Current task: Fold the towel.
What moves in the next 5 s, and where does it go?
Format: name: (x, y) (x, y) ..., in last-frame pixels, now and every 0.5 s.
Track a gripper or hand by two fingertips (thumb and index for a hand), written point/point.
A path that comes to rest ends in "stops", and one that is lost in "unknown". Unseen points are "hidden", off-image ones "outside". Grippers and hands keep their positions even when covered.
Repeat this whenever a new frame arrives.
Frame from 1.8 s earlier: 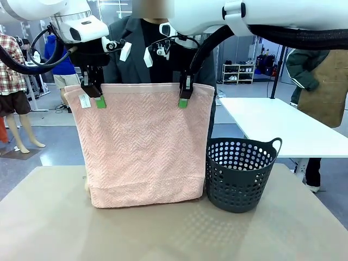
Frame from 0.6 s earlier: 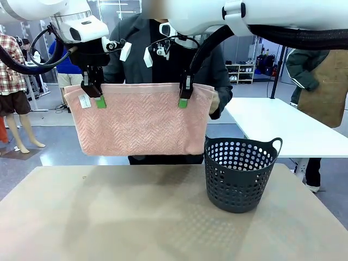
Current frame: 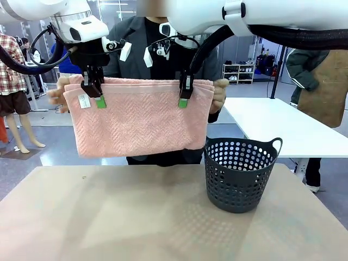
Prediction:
pink towel: (140, 117) (141, 118) (141, 119) (141, 119) (142, 115) (143, 113) (144, 114) (144, 125) (142, 145) (135, 177) (133, 206)
hand on the left: (69, 80)/(49, 93) (68, 84)/(77, 94) (68, 86)/(75, 93) (68, 85)/(75, 92) (70, 82)/(77, 89) (73, 81)/(80, 87) (73, 82)/(81, 89) (78, 104)/(83, 110) (83, 137)/(83, 142) (76, 166)/(69, 172) (84, 184)/(73, 194)
hand on the right: (214, 83)/(213, 91) (212, 89)/(201, 99) (212, 89)/(203, 95) (212, 88)/(203, 96) (210, 84)/(203, 95) (211, 82)/(204, 93) (209, 86)/(204, 95) (200, 101)/(198, 107) (189, 123)/(190, 129) (183, 158)/(190, 167) (181, 183)/(194, 194)
robot's left gripper: (103, 107)/(103, 106) (103, 107)/(103, 106) (103, 107)/(103, 106) (102, 108)/(104, 105) (99, 108)/(105, 96) (95, 101)/(101, 87) (85, 71)/(90, 57) (17, 51)/(19, 38) outside outside outside
robot's right gripper: (182, 106)/(182, 107) (182, 106)/(182, 107) (182, 106)/(182, 107) (182, 105)/(182, 108) (182, 94)/(182, 109) (184, 87)/(184, 103) (193, 57)/(190, 72) (255, 36)/(248, 51) (286, 69)/(275, 87) (292, 89)/(278, 107) (291, 89)/(278, 106)

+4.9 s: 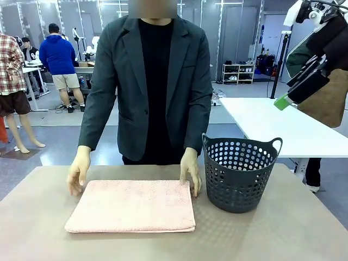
pink towel: (133, 207) (132, 204) (142, 201) (159, 199) (162, 198) stops
dark perforated plastic basket: (239, 173) (239, 173) (239, 173) (239, 173) (239, 173) (239, 173) (239, 172) (247, 132) (266, 98) (257, 99) (261, 101)
hand on the left: (82, 184)/(72, 195) (92, 183)/(78, 189) (122, 180)/(111, 188) (170, 178)/(168, 190) (170, 159)/(169, 172) (145, 153)/(150, 154) (156, 149)/(161, 152) (177, 148)/(181, 149) (196, 152)/(187, 156) (216, 143)/(209, 147) (220, 141)/(213, 145)
hand on the right: (182, 183)/(196, 196) (178, 181)/(189, 189) (179, 179)/(188, 188) (183, 177)/(189, 189) (189, 171)/(191, 183) (202, 141)/(210, 143) (220, 144)/(224, 141) (237, 116)/(239, 114) (246, 90)/(247, 97) (243, 88)/(243, 97) (245, 86)/(245, 96)

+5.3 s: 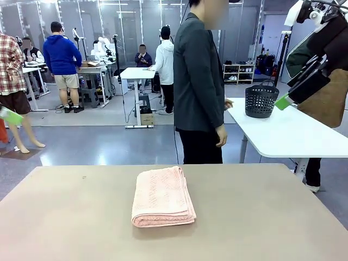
hand on the left: (224, 142)/(217, 146) (221, 141)/(214, 145) (208, 144)/(200, 147) (174, 144)/(168, 147) (141, 144)/(137, 146) (139, 143)/(136, 146) (146, 142)/(143, 145) (151, 142)/(149, 146) (133, 147)/(130, 150) (120, 150)/(117, 153) (114, 153)/(111, 157)
hand on the right: (233, 102)/(232, 107) outside (217, 130)/(214, 133) (202, 133)/(201, 137) (187, 137)/(189, 140) (189, 140)/(191, 143) (195, 144)/(197, 147) (200, 148)/(203, 151) (186, 151)/(189, 153) (176, 153)/(179, 155) (173, 156)/(176, 158)
robot's left gripper: (17, 123)/(11, 117) (72, 155)/(60, 158) (107, 173)/(92, 180) (106, 171)/(91, 178) (107, 171)/(93, 180) (116, 180)/(104, 193) (129, 187)/(118, 201) (141, 184)/(132, 199) (145, 183)/(136, 199) (150, 189)/(147, 194) (149, 193)/(148, 193)

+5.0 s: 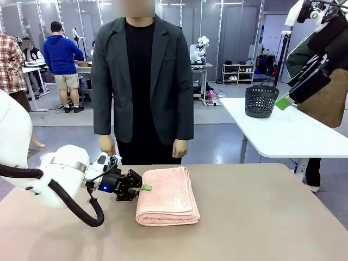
pink towel: (167, 197) (167, 197) (167, 197) (140, 197) (94, 197) (55, 198) (38, 199) (37, 201) (35, 204) stops
hand on the left: (114, 153)/(111, 157) (125, 154)/(121, 158) (131, 156)/(128, 159) stops
hand on the right: (173, 156)/(176, 158) (181, 157)/(184, 160) (185, 159)/(189, 161) stops
robot's left gripper: (149, 193)/(148, 193) (150, 192)/(148, 194) (149, 192)/(148, 194) (139, 189)/(138, 191) (90, 183)/(88, 184) (36, 184)/(34, 185) (24, 181)/(19, 186) (25, 179)/(16, 186) (21, 173)/(7, 185) (17, 170)/(2, 181) (16, 171)/(1, 181)

